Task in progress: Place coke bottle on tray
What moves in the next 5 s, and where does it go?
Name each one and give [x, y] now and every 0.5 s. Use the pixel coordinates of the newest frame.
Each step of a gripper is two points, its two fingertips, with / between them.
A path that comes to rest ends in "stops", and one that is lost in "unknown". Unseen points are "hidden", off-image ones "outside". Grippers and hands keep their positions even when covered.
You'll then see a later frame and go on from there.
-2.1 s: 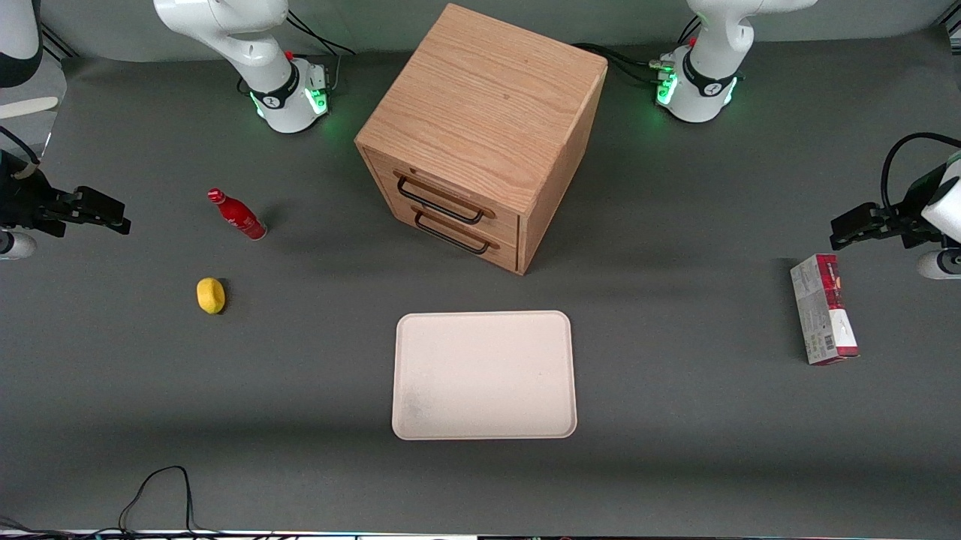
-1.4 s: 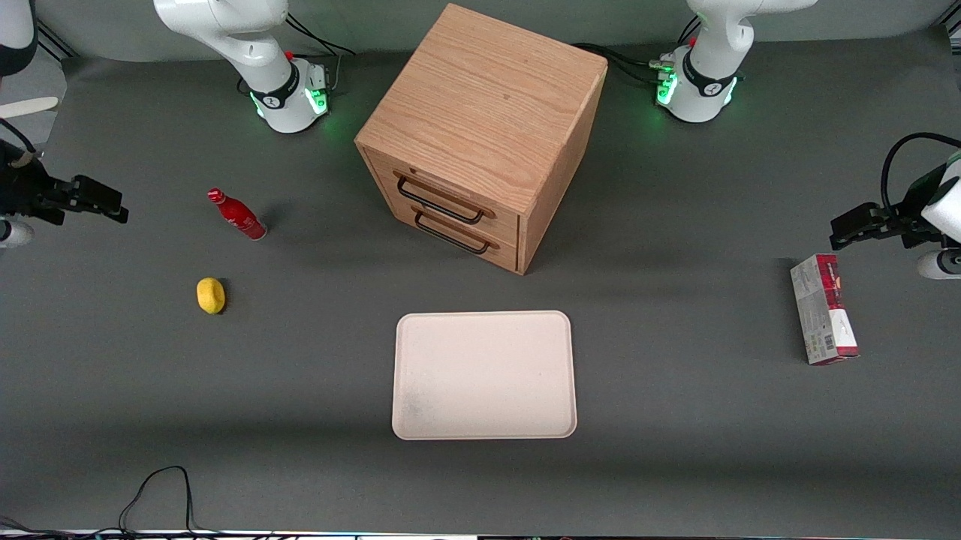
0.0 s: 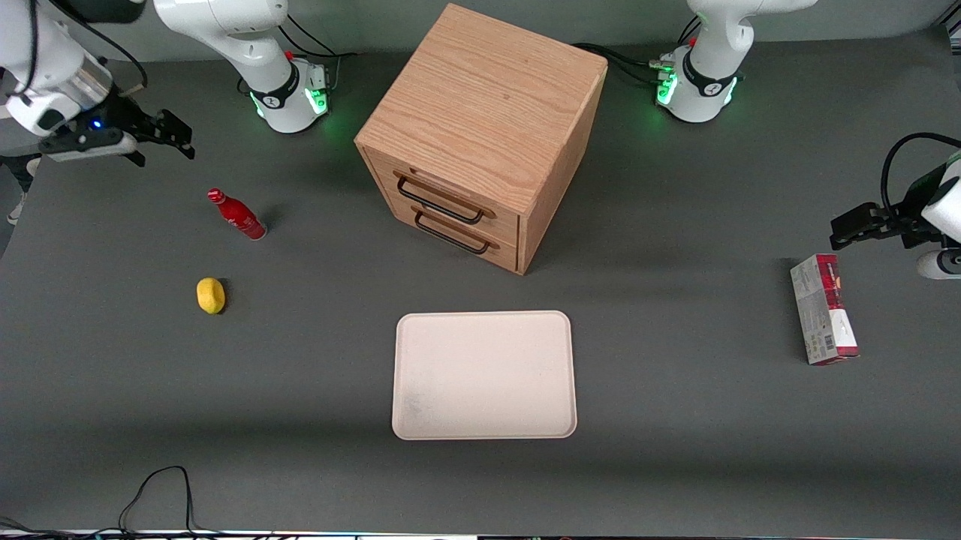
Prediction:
red coke bottle: [239, 214] [239, 214] [239, 214] [239, 214] [239, 214] [239, 215] [234, 216] [193, 211] [125, 193] [126, 224] [244, 309]
gripper: [147, 164]/[193, 157] [187, 191]/[227, 186] [196, 204]/[236, 198] [195, 205]/[233, 201] [199, 202]/[236, 198] [208, 202]/[233, 199] [215, 201]/[228, 199] [166, 199]/[181, 197] [75, 161]/[95, 158] [77, 197]/[98, 193] [217, 310]/[237, 303]

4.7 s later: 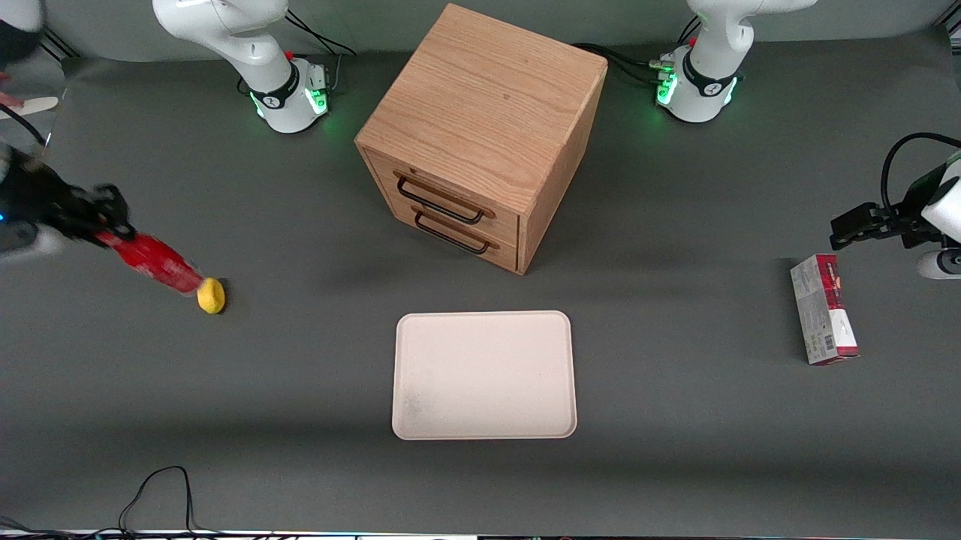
red coke bottle: [153, 260] [294, 336] [382, 328] [401, 362] [405, 376] [408, 386] stops
gripper: [112, 240]/[133, 235] [267, 327]/[286, 319] [368, 306]/[385, 295] [376, 345]/[392, 335] [388, 369]/[403, 360] [394, 378]/[408, 369] [394, 375]/[408, 366] [384, 380]/[414, 361] [366, 378]/[410, 350] [286, 321]/[342, 293] [154, 290]/[218, 274]

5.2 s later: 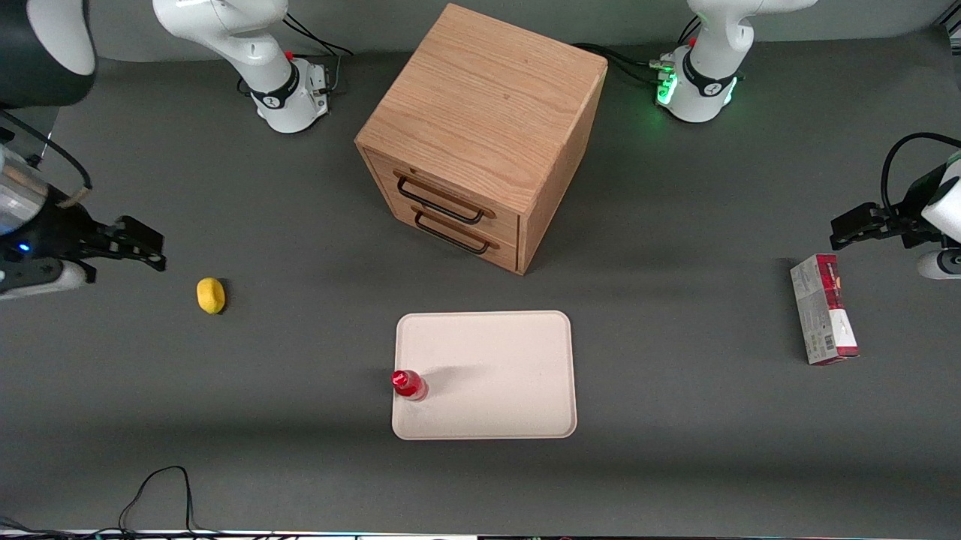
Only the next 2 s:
gripper: [100, 277]/[164, 266] [71, 245]/[132, 240] [69, 236]/[128, 232] [67, 235]/[127, 231] [58, 234]/[117, 232]

